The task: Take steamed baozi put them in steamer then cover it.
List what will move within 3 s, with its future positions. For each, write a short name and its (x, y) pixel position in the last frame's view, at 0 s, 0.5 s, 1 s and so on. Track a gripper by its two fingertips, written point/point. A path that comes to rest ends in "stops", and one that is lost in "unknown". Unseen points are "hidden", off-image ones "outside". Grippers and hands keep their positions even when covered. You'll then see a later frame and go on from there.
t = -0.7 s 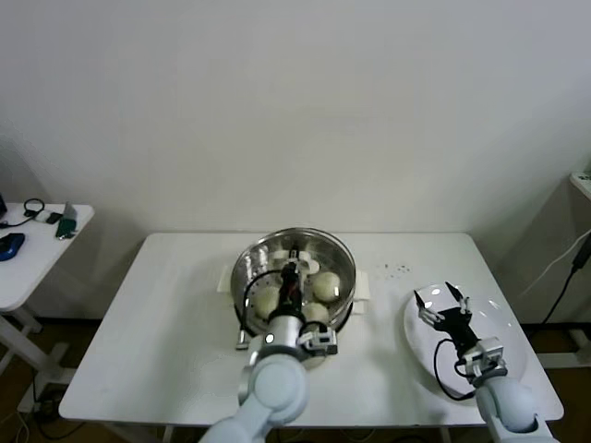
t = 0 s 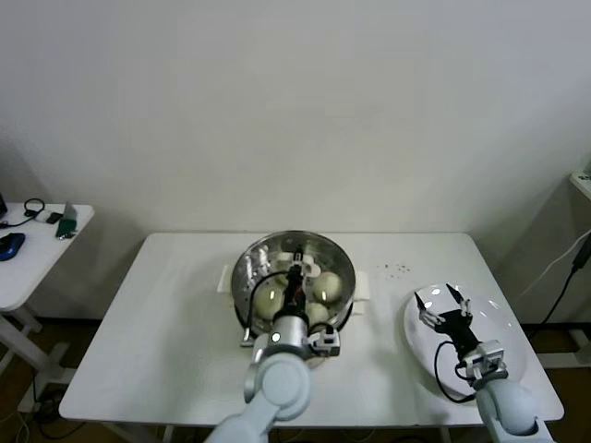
robot's left gripper: (298, 248)/(298, 250) (297, 250)/(297, 253) (297, 251)/(297, 253) (295, 249)/(297, 261) (280, 244)/(287, 270) (244, 240)/(267, 266) (173, 264)/(217, 277)

